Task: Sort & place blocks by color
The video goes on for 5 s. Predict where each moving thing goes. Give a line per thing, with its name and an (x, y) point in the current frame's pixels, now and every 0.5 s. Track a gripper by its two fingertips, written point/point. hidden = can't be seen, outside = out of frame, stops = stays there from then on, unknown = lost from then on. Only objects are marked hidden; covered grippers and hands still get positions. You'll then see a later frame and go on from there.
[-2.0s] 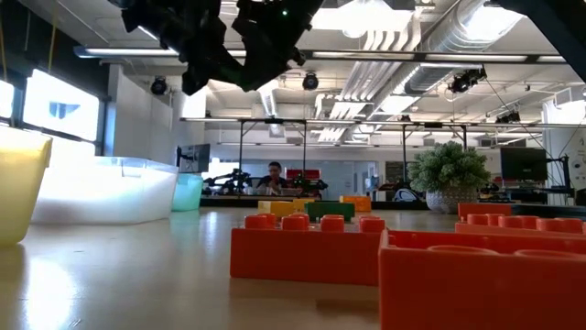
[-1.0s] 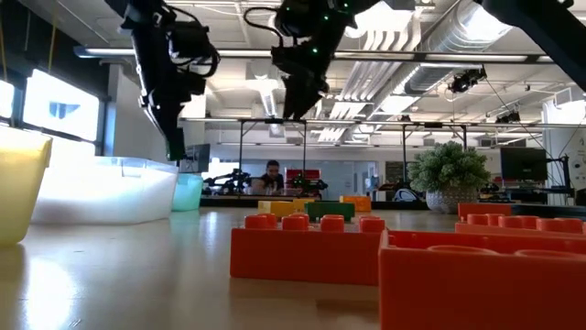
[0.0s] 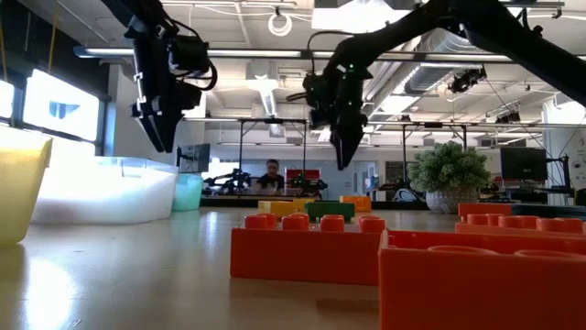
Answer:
orange block: (355, 204) (355, 204) (354, 204) (351, 196) (333, 158) (281, 74) hidden hidden hidden hidden (246, 2)
robot's left gripper: (162, 145)/(169, 146) (183, 93)/(192, 88) (180, 60)/(188, 52) (179, 58)/(187, 50) (184, 53)/(190, 44) (200, 27)/(197, 11) outside outside (250, 3)/outside outside (251, 5)/outside
robot's right gripper: (344, 167)/(340, 170) (355, 199)/(352, 198) (348, 202)/(347, 202) (346, 205)/(347, 205) (323, 157)/(325, 158) (271, 70)/(274, 74) outside outside outside outside outside

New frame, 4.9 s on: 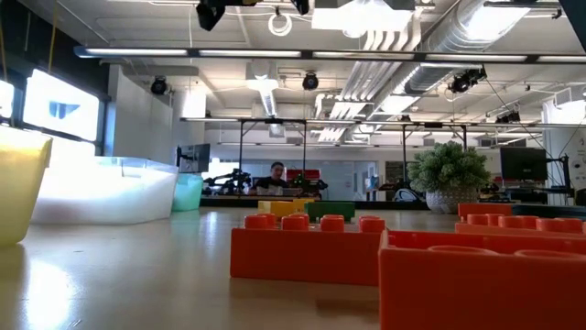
orange block: (249, 0) (232, 8) (186, 4) hidden hidden hidden hidden hidden hidden hidden hidden
robot's left gripper: (253, 2)/outside (235, 22)/(236, 16) (167, 24)/(166, 16) (23, 30)/(14, 17) outside outside outside (40, 137)/(3, 128) (104, 106)/(82, 97) (115, 105)/(93, 99) (115, 105)/(93, 99)
robot's right gripper: outside outside outside outside outside outside outside/(335, 22) outside/(384, 10) outside outside/(563, 38) outside

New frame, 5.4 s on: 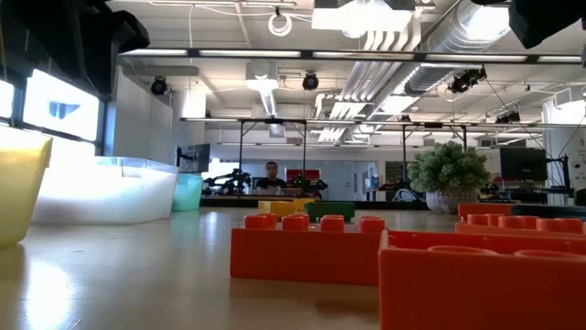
green block: hidden hidden hidden hidden (496, 157) (358, 94) (317, 67) (301, 49) (294, 34) (295, 31) (291, 40)
robot's left gripper: (125, 106)/(106, 100) (148, 109)/(137, 103) (158, 112)/(151, 105) (205, 98)/(203, 84) (266, 69)/(267, 48) (284, 61)/(282, 43) (287, 60)/(286, 43) (287, 61)/(289, 33) (295, 48)/(299, 18) (298, 39)/(298, 15) (299, 39)/(299, 25)
robot's right gripper: outside outside outside outside (518, 165)/(514, 175) (344, 89)/(349, 106) (304, 62)/(309, 79) (297, 60)/(301, 76) (291, 32)/(294, 47) (292, 28)/(294, 45) (291, 26)/(295, 51)

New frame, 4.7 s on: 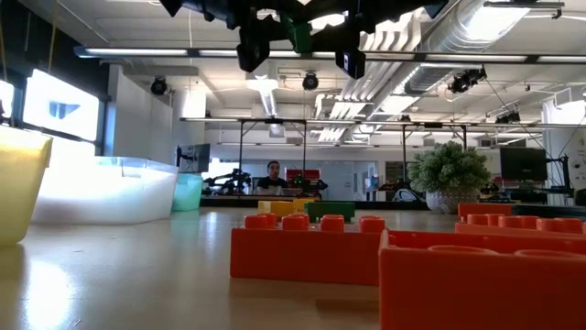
green block: (296, 31) (286, 48) (233, 112) (188, 141) (159, 152) hidden hidden hidden hidden hidden hidden
red block: (484, 214) (484, 214) (484, 214) (484, 214) (484, 214) (484, 214) (484, 214) (484, 214) (480, 211) (446, 190) (360, 126)
robot's left gripper: (299, 38)/(299, 23) (293, 48)/(293, 36) (244, 111)/(244, 107) (197, 134)/(196, 134) (166, 143)/(167, 144) (162, 147)/(166, 149) (161, 147)/(167, 149) (161, 147)/(168, 149) (162, 148)/(171, 149) (188, 130)/(197, 126) (227, 112)/(231, 103)
robot's right gripper: (292, 29)/(294, 45) (289, 27)/(297, 60) (288, 42)/(301, 74) (302, 75)/(320, 99) (316, 101)/(332, 116) (384, 145)/(400, 153) (449, 163)/(460, 166) (490, 200)/(495, 199) (496, 218)/(500, 217) (457, 202)/(460, 205) (361, 131)/(365, 138)

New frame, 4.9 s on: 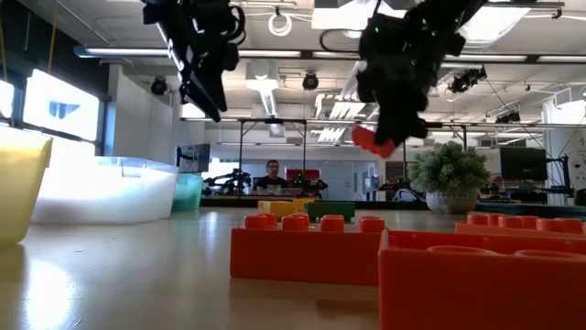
red block: (373, 141) (324, 78) (302, 37) (296, 16) (294, 6) (241, 39) (175, 84) (116, 128) (101, 142) (74, 212) (73, 212)
robot's left gripper: (218, 116)/(224, 108) (266, 76)/(264, 60) (284, 43)/(279, 19) (291, 25)/outside (299, 12)/outside (291, 19)/(288, 6) (205, 95)/(200, 89) (138, 141)/(129, 139) (128, 152)/(116, 151) (128, 152)/(116, 151) (119, 152)/(108, 148)
robot's right gripper: (378, 148)/(382, 154) (322, 82)/(324, 92) (302, 43)/(305, 57) (293, 15)/(296, 31) outside/(290, 17) outside/(292, 27) outside/(313, 47) (391, 35)/(393, 87) outside outside outside

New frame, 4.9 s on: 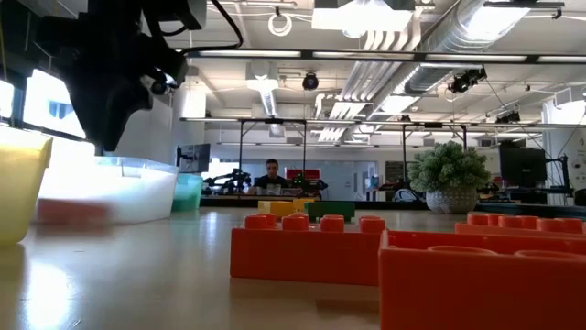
orange block: hidden hidden hidden hidden hidden (505, 98) (457, 77) (376, 43) (296, 8) (293, 14) (277, 28)
robot's left gripper: (122, 152)/(111, 149) (117, 152)/(107, 147) (117, 152)/(108, 147) (116, 152)/(108, 147) (116, 152)/(108, 147) (163, 108)/(152, 92) (246, 53)/(234, 31) (283, 18)/outside (290, 17)/outside (289, 18)/(288, 5) (269, 44)/(267, 34)
robot's right gripper: outside outside outside outside outside outside (416, 75)/(414, 92) (322, 20)/(324, 36) (304, 13)/(305, 29) (302, 21)/(303, 35) (301, 9)/(302, 43)

